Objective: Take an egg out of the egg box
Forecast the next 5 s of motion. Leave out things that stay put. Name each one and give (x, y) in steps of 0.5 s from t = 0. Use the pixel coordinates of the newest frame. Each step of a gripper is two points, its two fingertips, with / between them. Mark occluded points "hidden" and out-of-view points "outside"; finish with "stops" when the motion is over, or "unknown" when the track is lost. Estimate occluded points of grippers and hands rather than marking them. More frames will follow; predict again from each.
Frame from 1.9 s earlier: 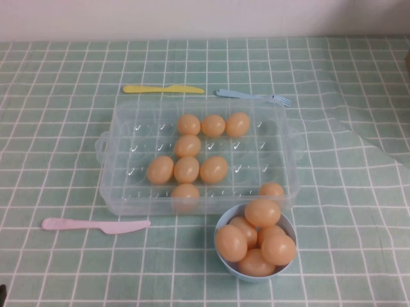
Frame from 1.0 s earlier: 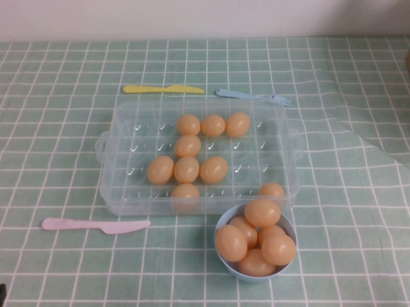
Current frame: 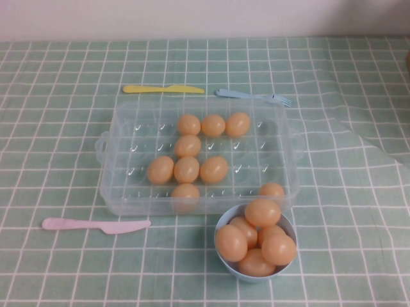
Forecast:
brown egg: (160, 170) (160, 170) (160, 170) (160, 170) (160, 170) (160, 170) (160, 170) (160, 170) (162, 168) (162, 163) (178, 171)
robot's left gripper: outside outside (33, 186)/(33, 186) (120, 167)/(120, 167) (143, 153)/(143, 161) (154, 144)/(153, 174) (159, 150)/(157, 179) (161, 152)/(159, 181) (161, 154)/(159, 179) (161, 157)/(159, 178) (154, 133)/(153, 157)

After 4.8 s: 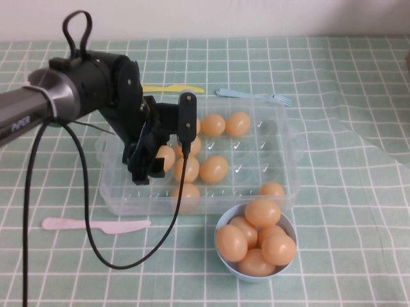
brown egg: (161, 159) (202, 188) (242, 217) (265, 234) (254, 225) stops
robot's left gripper: (160, 149)/(158, 171) (146, 122)/(152, 149) (236, 207)/(237, 238) (262, 225)/(260, 254) (252, 214)/(248, 243) (255, 213)/(252, 241) (256, 212)/(253, 244) (259, 201)/(255, 236) (242, 139)/(244, 165) (115, 133)/(115, 133) (65, 155)/(65, 155)

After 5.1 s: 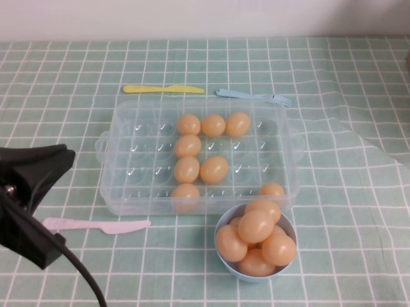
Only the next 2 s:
robot's left gripper: (66, 156)/(66, 156) outside outside outside outside

